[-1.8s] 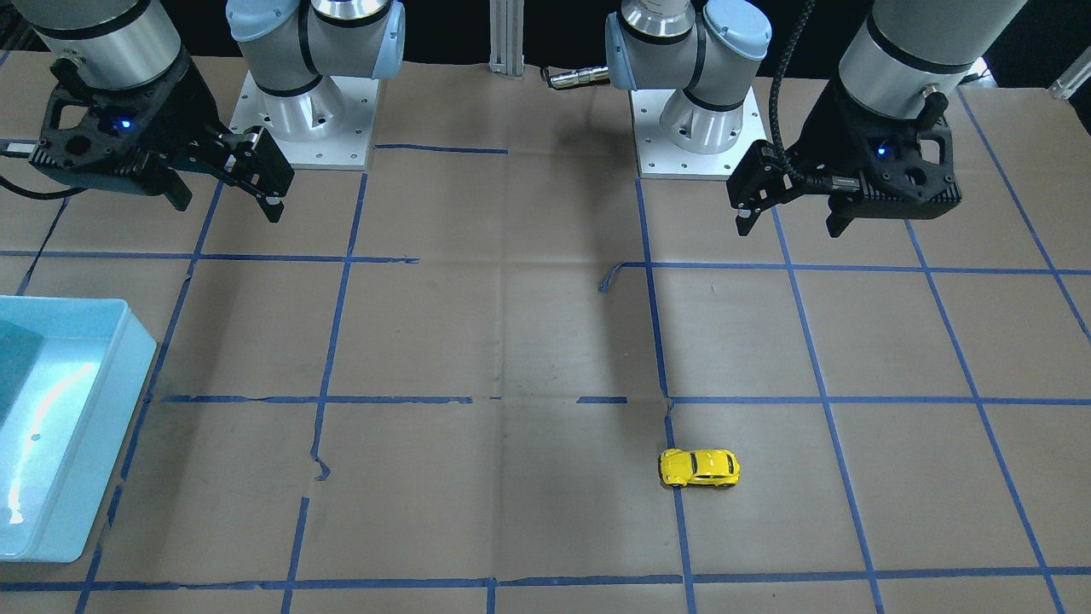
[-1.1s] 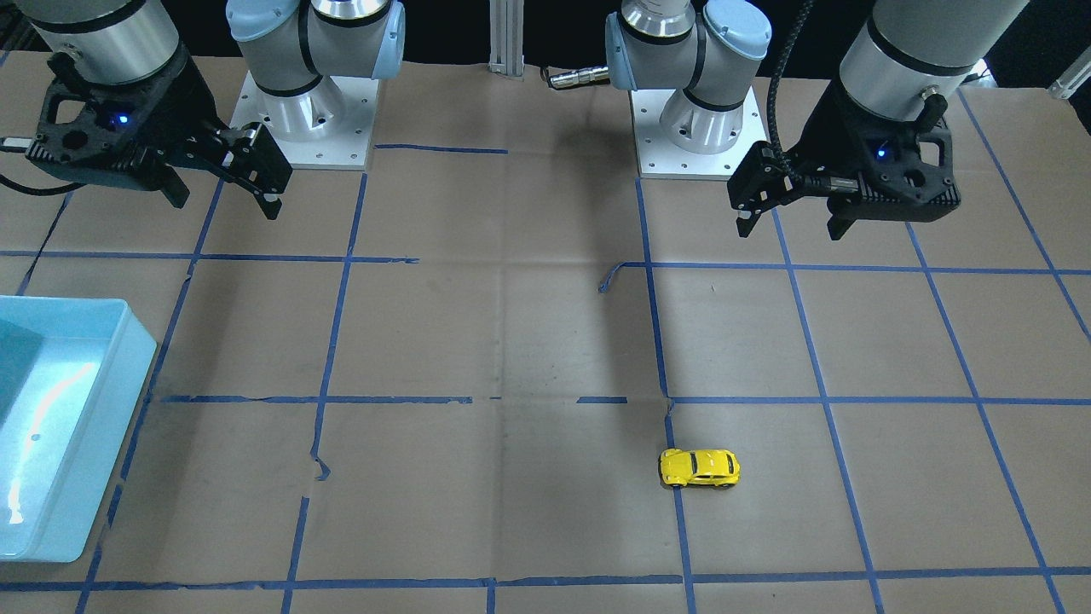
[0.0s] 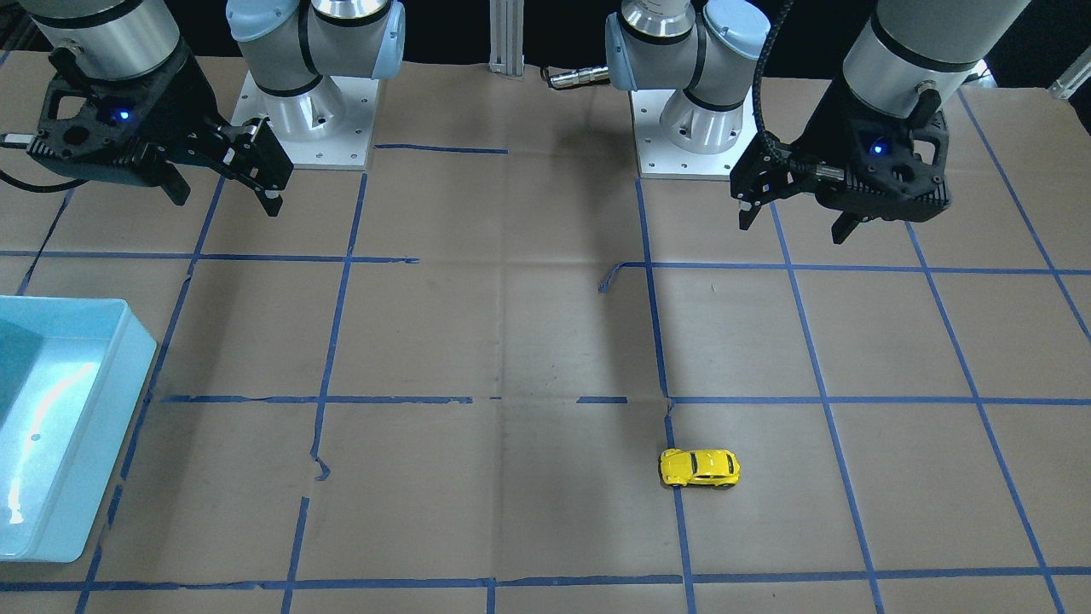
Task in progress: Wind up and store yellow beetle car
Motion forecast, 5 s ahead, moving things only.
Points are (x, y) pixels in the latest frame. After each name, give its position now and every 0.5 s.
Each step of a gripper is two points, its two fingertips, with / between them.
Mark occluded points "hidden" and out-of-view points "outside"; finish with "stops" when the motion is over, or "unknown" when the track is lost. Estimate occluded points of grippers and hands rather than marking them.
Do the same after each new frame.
robot's left gripper: (829, 239)/(745, 226) (818, 286)/(741, 246) (788, 371)/(735, 312) (765, 446)/(735, 378) (728, 493)/(717, 425) (711, 504)/(703, 439) (708, 502)/(701, 442) (706, 485)/(703, 458) (712, 486)/(708, 458) stops

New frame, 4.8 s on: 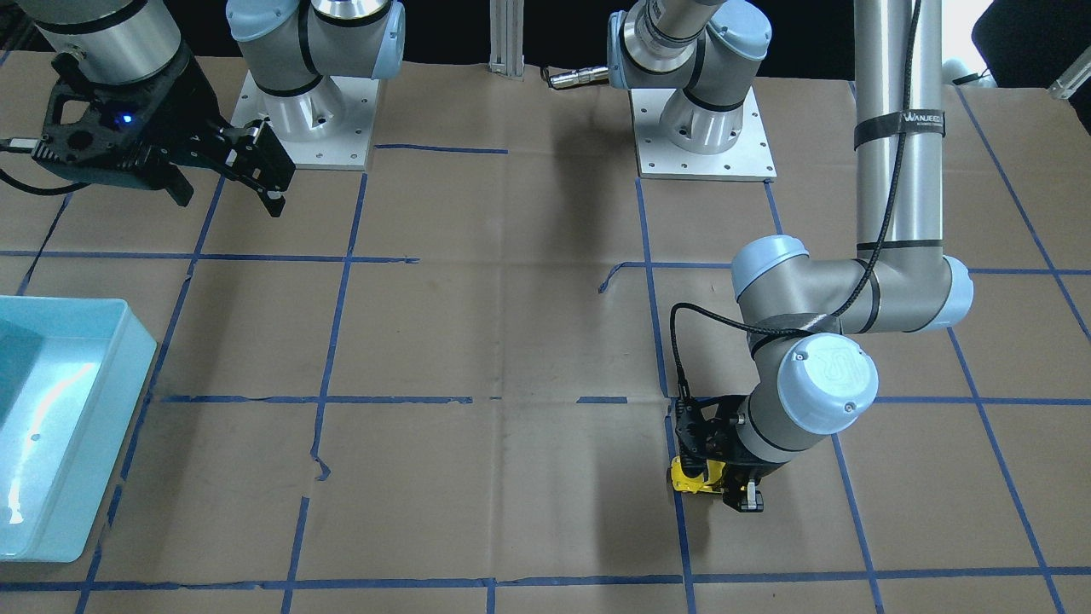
yellow beetle toy car: (711, 474) (713, 474) (714, 474) (717, 474) (725, 476) (734, 477) (740, 478) (745, 478) (750, 478) (756, 478) (762, 478)
robot's left gripper: (718, 487)/(714, 459) (717, 485)/(713, 458) (719, 486)/(715, 459) (725, 487)/(721, 460) (738, 489)/(733, 462) (742, 490)/(736, 463) (751, 489)/(745, 462) (757, 490)/(752, 463) (760, 490)/(755, 463) (764, 489)/(758, 462) (775, 489)/(768, 462)

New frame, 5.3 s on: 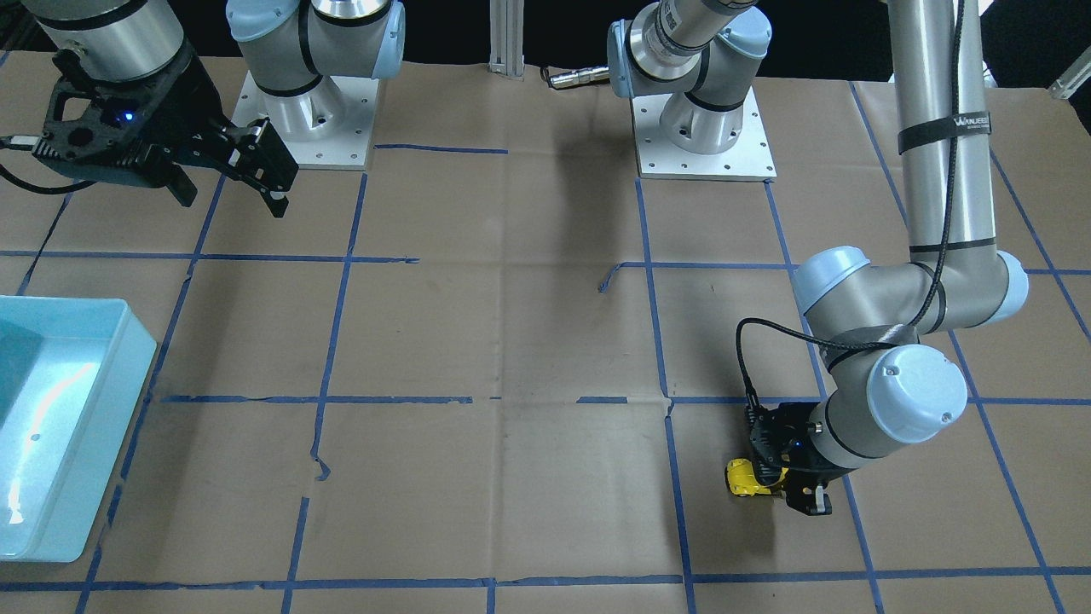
yellow beetle toy car: (765, 478) (668, 477) (570, 476) (467, 478) (421, 480) (415, 480) (409, 481) stops
robot's left gripper: (775, 489)/(769, 461) (788, 480)/(767, 416) (768, 383)/(707, 328) (771, 278)/(685, 259) (787, 242)/(702, 235) stops
robot's right gripper: (279, 210)/(196, 200) (280, 211)/(196, 200) (280, 211)/(197, 201) (280, 208)/(196, 199) (282, 200)/(191, 210) (280, 204)/(202, 254) (341, 293)/(293, 360) (382, 362)/(359, 431) (406, 396)/(401, 463) (411, 425)/(410, 490) (412, 442)/(411, 507)

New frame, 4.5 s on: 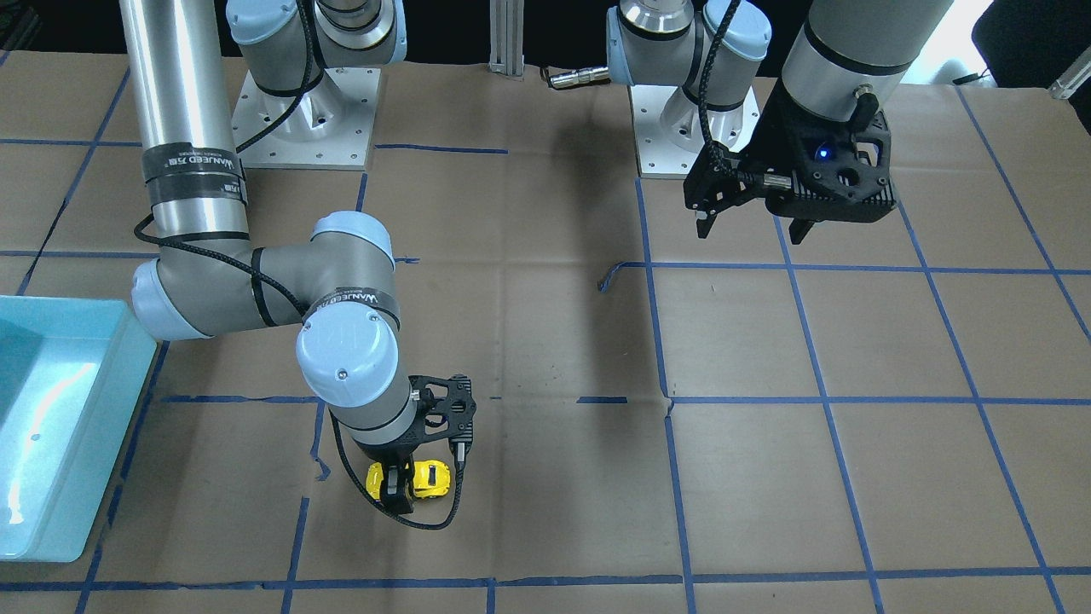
yellow beetle toy car: (407, 481) (405, 483) (403, 485) (381, 482) (255, 457) (130, 435) (14, 428) (11, 420) (9, 411) (19, 407) (32, 405)
robot's right gripper: (411, 427)/(410, 492) (413, 443)/(411, 508) (407, 452)/(402, 505) (392, 465)/(387, 499) (279, 436)/(265, 474) (135, 407)/(106, 442) (34, 401)/outside (21, 415)/outside (25, 415)/outside (42, 399)/(9, 396) (58, 393)/(26, 391)

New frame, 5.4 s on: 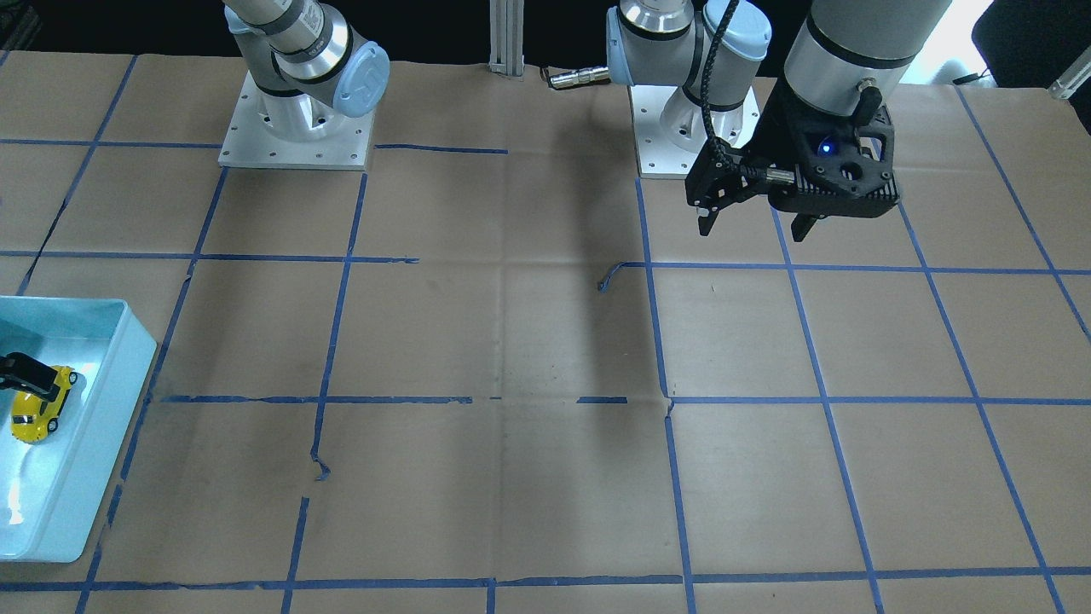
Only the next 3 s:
robot's right gripper: (50, 396)/outside (6, 380)/outside (85, 322)/(3, 303) (253, 300)/(169, 285) (329, 273)/(246, 261) (333, 260)/(250, 253) (319, 260)/(235, 254)

